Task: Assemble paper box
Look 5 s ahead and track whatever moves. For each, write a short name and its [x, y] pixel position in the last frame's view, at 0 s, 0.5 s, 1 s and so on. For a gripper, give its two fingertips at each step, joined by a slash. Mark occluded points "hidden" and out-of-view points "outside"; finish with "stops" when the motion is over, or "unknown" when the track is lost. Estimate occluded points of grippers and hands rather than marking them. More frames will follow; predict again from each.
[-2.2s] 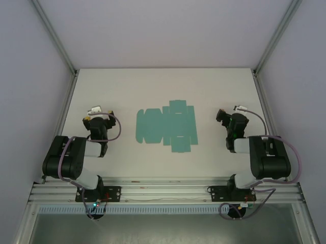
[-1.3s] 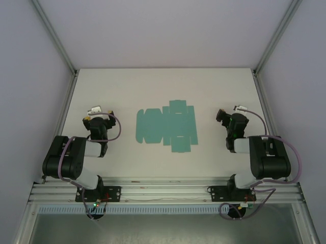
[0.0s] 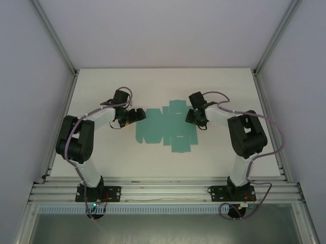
teal paper box blank: [168, 126] [169, 125] [171, 124] [175, 121] [172, 110] [168, 99] [168, 93] [171, 92] [168, 108] [168, 121] [167, 133]
robot's left gripper: [131, 121]/[144, 117] [139, 123]/[150, 119] [142, 112]/[149, 107] [157, 109]/[165, 107] [156, 116]/[158, 116] [148, 100]/[148, 100] [147, 96]/[147, 96] [144, 98]/[144, 98] [128, 110]/[143, 106] [124, 118]/[140, 114] [140, 97]/[155, 93]
robot's right gripper: [187, 120]/[194, 121] [188, 121]/[194, 122] [190, 121]/[195, 122] [190, 121]/[195, 122] [189, 120]/[195, 121] [194, 99]/[206, 99] [198, 100]/[204, 98] [201, 94]/[201, 94] [191, 103]/[191, 103] [180, 113]/[180, 113] [171, 112]/[171, 112]

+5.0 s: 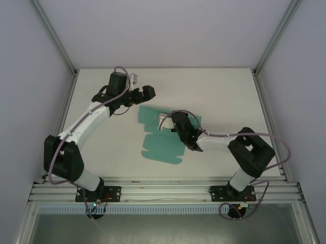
teal paper box blank: [167, 133] [166, 131] [165, 129] [162, 124] [159, 120] [156, 118] [154, 118] [155, 120] [154, 119] stops
robot's left gripper: [140, 97]/[154, 93] [150, 102]/[158, 100] [158, 107]/[164, 104] [159, 105]/[163, 103] [121, 107]/[135, 102] [116, 113]/[131, 110] [120, 112]/[134, 109] [119, 106]/[131, 103] [129, 109]/[138, 108] [140, 109]/[146, 110] [145, 113]/[146, 113]
robot's right gripper: [172, 112]/[172, 112] [171, 109]/[171, 109] [170, 107]/[170, 107] [170, 106]/[170, 106] [175, 101]/[175, 101] [173, 102]/[173, 102] [171, 102]/[171, 102] stops

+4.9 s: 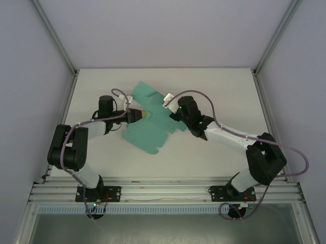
teal paper box blank: [152, 118] [154, 119] [158, 124] [162, 129] [165, 131] stops
robot's left gripper: [145, 112]/[147, 113] [146, 113]/[147, 112] [146, 119]/[147, 118] [132, 122]/[144, 116] [114, 109]/[129, 103] [127, 102]/[137, 99] [144, 112]/[148, 112] [140, 113]/[148, 113] [135, 114]/[150, 115] [128, 111]/[142, 113] [140, 112]/[147, 118]
robot's right gripper: [170, 102]/[170, 102] [168, 104]/[168, 104] [162, 114]/[162, 114] [167, 113]/[167, 113] [167, 114]/[167, 114] [166, 113]/[166, 113] [166, 111]/[166, 111] [167, 112]/[167, 112] [168, 113]/[168, 113] stops

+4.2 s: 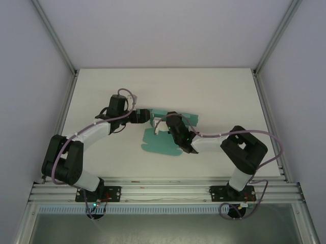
robot's left gripper: [135, 113]/[150, 114] [126, 106]/[139, 111] [141, 115]/[145, 119] [144, 116]/[144, 116] [148, 115]/[149, 115] [141, 116]/[150, 117] [108, 105]/[125, 100] [128, 116]/[136, 115] [140, 118]/[148, 120] [145, 119]/[154, 122] [148, 115]/[158, 119]
robot's right gripper: [167, 113]/[167, 113] [166, 115]/[166, 115] [166, 115]/[166, 115] [166, 114]/[166, 114] [168, 110]/[168, 110] [167, 112]/[167, 112] [165, 113]/[165, 112] [162, 107]/[162, 107] [165, 107]/[165, 107] [167, 112]/[167, 112] [169, 112]/[169, 112]

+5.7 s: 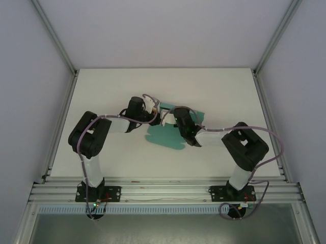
teal paper box blank: [172, 126] [171, 128] [170, 128] [171, 127] [170, 127] [168, 125] [167, 128] [167, 130] [167, 133] stops
robot's left gripper: [160, 111]/[166, 116] [155, 117]/[163, 123] [157, 114]/[164, 119] [160, 114]/[162, 115] [159, 112]/[164, 115] [158, 109]/[163, 112] [159, 110]/[162, 111] [158, 110]/[159, 110] [160, 115]/[160, 115] [162, 116]/[163, 116] [160, 115]/[163, 117]
robot's right gripper: [174, 108]/[174, 108] [172, 110]/[172, 110] [172, 110]/[172, 110] [173, 110]/[173, 109] [173, 110]/[173, 110] [170, 106]/[170, 106] [171, 111]/[171, 111] [167, 120]/[170, 109] [176, 106]/[191, 96] [165, 113]/[176, 105] [164, 115]/[173, 108]

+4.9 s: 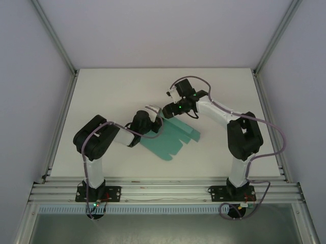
teal paper box blank: [168, 134] [166, 132] [165, 124] [163, 119] [163, 115] [162, 114] [159, 115] stops
robot's left gripper: [161, 115]/[164, 117] [162, 114]/[162, 114] [156, 109]/[157, 110] [155, 109]/[155, 109] [153, 105]/[154, 105] [154, 105]/[155, 105] [147, 103]/[148, 103] [149, 104]/[150, 104] stops
robot's right gripper: [164, 115]/[174, 107] [163, 113]/[171, 106] [176, 110]/[190, 101] [182, 112]/[193, 104] [184, 106]/[184, 106] [183, 106]/[185, 104] [181, 97]/[199, 90] [178, 100]/[193, 91] [183, 103]/[197, 97] [179, 101]/[192, 96] [174, 93]/[187, 86]

